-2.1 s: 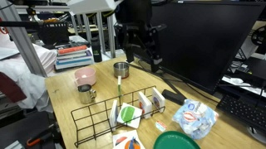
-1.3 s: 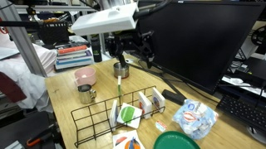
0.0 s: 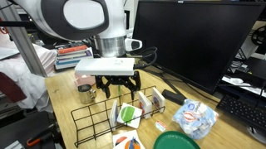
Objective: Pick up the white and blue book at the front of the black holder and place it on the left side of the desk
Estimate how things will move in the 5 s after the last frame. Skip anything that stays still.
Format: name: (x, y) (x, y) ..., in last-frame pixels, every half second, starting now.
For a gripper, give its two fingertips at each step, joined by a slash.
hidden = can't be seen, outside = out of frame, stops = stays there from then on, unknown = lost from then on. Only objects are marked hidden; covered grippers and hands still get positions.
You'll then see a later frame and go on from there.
white and blue book: (113, 115) (113, 115) (113, 115) (113, 115) (113, 115) (115, 115) (116, 114) (118, 113) (118, 105) (121, 102) (123, 93)
white and green book: (129, 115) (129, 115) (129, 115) (129, 115) (129, 115) (130, 115) (132, 115) (133, 114) (133, 112) stops
gripper: (132, 98)/(110, 97) (124, 105)/(103, 103) (120, 105)/(99, 104) (122, 107)/(102, 106) (125, 112)/(106, 112) (121, 114)/(111, 115) (118, 116)/(115, 116) (120, 112)/(117, 112) (120, 102)/(117, 103) (123, 100)/(120, 101) (126, 94)/(122, 95)

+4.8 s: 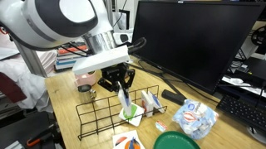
white and blue book: (125, 99) (120, 84) (106, 48) (99, 54) (93, 61) (96, 73) (96, 81) (99, 84) (100, 86) (100, 87) (101, 88)
gripper: (127, 96)/(123, 97) (122, 79)/(119, 80) (108, 44)/(105, 46) (100, 46)/(98, 48) (94, 60)/(92, 62) (95, 73)/(93, 75) (96, 79)/(94, 81) (97, 82)/(96, 83) (101, 83)/(99, 84) (100, 85)/(99, 86) (103, 84)/(98, 88)

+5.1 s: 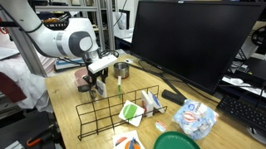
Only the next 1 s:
gripper: (103, 84)/(97, 88) (107, 81)/(95, 89) (110, 76)/(98, 85)

